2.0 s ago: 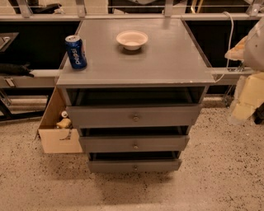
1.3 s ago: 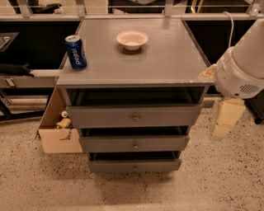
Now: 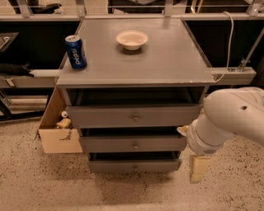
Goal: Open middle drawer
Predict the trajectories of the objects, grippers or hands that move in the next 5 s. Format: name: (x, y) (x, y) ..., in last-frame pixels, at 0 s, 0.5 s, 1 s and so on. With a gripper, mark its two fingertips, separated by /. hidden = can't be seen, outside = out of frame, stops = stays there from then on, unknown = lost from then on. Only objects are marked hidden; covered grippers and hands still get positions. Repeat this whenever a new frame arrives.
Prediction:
robot gripper: (177, 129)/(194, 182) (170, 136)/(186, 184) (163, 143)/(178, 185) (161, 140)/(171, 179) (160, 139)/(168, 176) (160, 136)/(168, 172) (161, 132)/(167, 166) (157, 132)/(163, 164) (155, 132)/(158, 159) (155, 135)/(156, 150) (155, 139)/(156, 151)

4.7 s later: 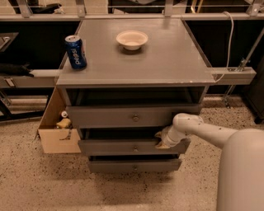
gray drawer with round knob: (134, 141) (134, 144) (134, 145) (134, 145) (134, 145) (134, 145) (134, 145) (135, 148) (135, 152) (135, 154) (135, 156)
robot gripper: (155, 136)/(156, 147) (155, 139)/(156, 152) (155, 141)/(156, 152) (154, 141)/(156, 154) (154, 141)/(156, 156) (154, 140)/(161, 165) (155, 139)/(165, 174) (156, 145)/(163, 174) (158, 155)/(160, 167) (158, 158)/(161, 170) (159, 161)/(161, 172)

